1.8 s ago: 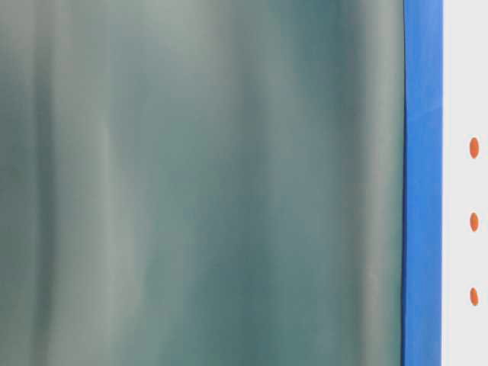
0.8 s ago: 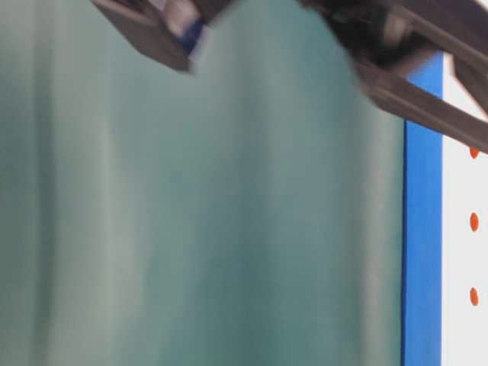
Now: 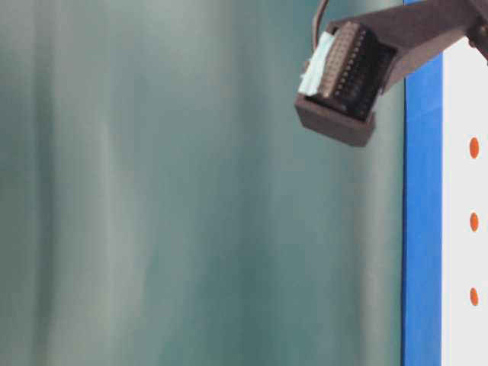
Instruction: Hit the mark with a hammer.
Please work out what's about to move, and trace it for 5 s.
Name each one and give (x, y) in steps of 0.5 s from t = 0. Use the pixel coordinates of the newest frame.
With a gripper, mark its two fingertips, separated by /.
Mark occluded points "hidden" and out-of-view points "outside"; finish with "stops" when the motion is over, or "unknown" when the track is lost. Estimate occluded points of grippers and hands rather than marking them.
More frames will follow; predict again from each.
wooden mallet: hidden hidden (484, 355) (404, 287) (338, 231) (318, 226) (263, 231) (236, 233) (232, 235) stops
robot's left gripper: outside outside outside outside outside outside outside outside outside outside (191, 336)/(138, 356)
robot's right gripper: outside outside outside (378, 188)/(380, 190) (343, 211)/(342, 208) (334, 209)/(331, 206) (272, 222)/(264, 222) (245, 231)/(233, 231) stops

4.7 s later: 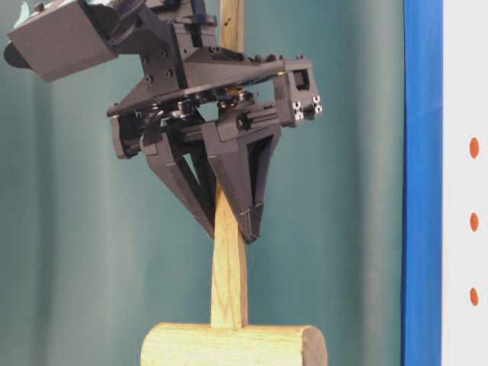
wooden mallet: (230, 235) (231, 235) (232, 236) (244, 239) (268, 242) (285, 241) (287, 242) (287, 241) (287, 241) (299, 235) (320, 202)
robot's left gripper: outside (200, 313)/(148, 326) (194, 320)/(162, 326) (204, 323)/(173, 328) (211, 326)/(197, 336) (206, 329)/(203, 345) (206, 329)/(203, 345) (206, 329)/(204, 344) (206, 329)/(204, 345) (202, 332)/(197, 363) outside
robot's right gripper: (242, 231)/(230, 231) (242, 231)/(230, 231) (240, 232)/(229, 231) (279, 228)/(220, 230) (278, 206)/(220, 213) (286, 201)/(248, 203) (332, 203)/(297, 202) (326, 203)/(323, 203) (323, 204)/(320, 204) (325, 204)/(322, 204) (347, 167)/(344, 167)

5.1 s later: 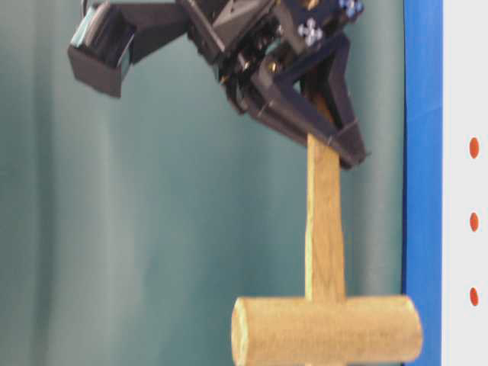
wooden mallet: (324, 194) (323, 174) (305, 179) (335, 185) (398, 189) (363, 181) (287, 126) (369, 122) (361, 108) (285, 60) (397, 53)
robot's right gripper: (351, 154)/(348, 155) (349, 130)/(347, 131) (331, 141)/(329, 141) (326, 144)/(324, 143) (427, 145)/(424, 144) (388, 146)/(386, 145) (313, 77)/(312, 77) (427, 67)/(424, 67) (391, 71)/(389, 71) outside outside

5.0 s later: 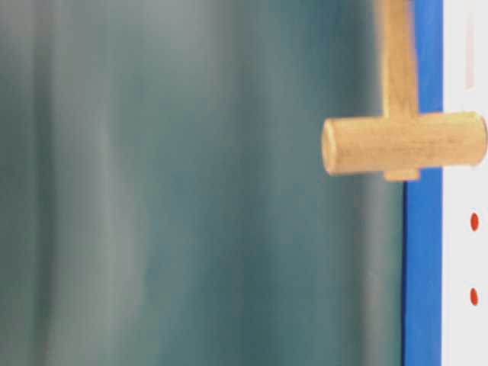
wooden mallet: (398, 53) (340, 55) (282, 57) (294, 136) (302, 197) (303, 217) (303, 217) (304, 217) (305, 217) (309, 219) (340, 230)
robot's left gripper: outside outside outside outside outside outside (229, 364)/outside (252, 310)/(258, 328) (256, 315)/(260, 325) (258, 316)/(262, 326) (277, 322)/(274, 330)
robot's right gripper: outside outside outside (317, 66)/(316, 67) (331, 186)/(330, 185) (330, 191)/(329, 189) (330, 190)/(329, 189) (329, 191)/(328, 190) (330, 191)/(329, 190) (335, 191)/(331, 187) (334, 200)/(319, 186)

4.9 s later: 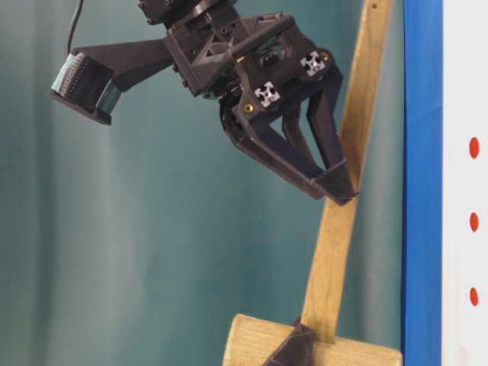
wooden mallet: (336, 229) (362, 236) (325, 239) (323, 240) (326, 240) (327, 240) (336, 216) (334, 188) (367, 204) hidden hidden
robot's left gripper: (271, 320)/(270, 328) (319, 342)/(287, 333) (293, 358)/(242, 344) (297, 364)/(245, 352) outside/(246, 353) outside/(215, 346) outside outside outside outside outside
robot's right gripper: (333, 200)/(320, 186) (332, 202)/(310, 193) (343, 202)/(314, 196) (368, 206)/(351, 204) (362, 205)/(357, 204) (365, 204)/(360, 204) (362, 170)/(357, 170) (351, 127)/(346, 129) (376, 121)/(372, 123) (478, 152)/(470, 154) outside

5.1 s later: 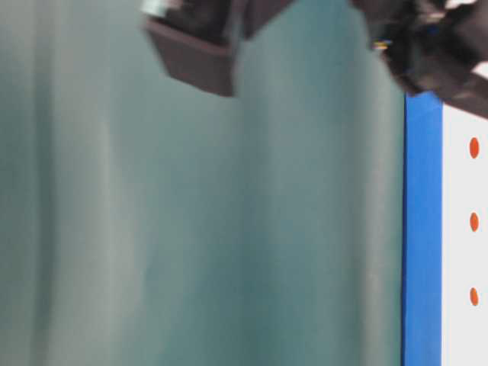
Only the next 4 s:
robot's right gripper: outside outside outside outside outside (366, 135)/(357, 149) (312, 155)/(311, 148) (259, 102)/(264, 101) outside

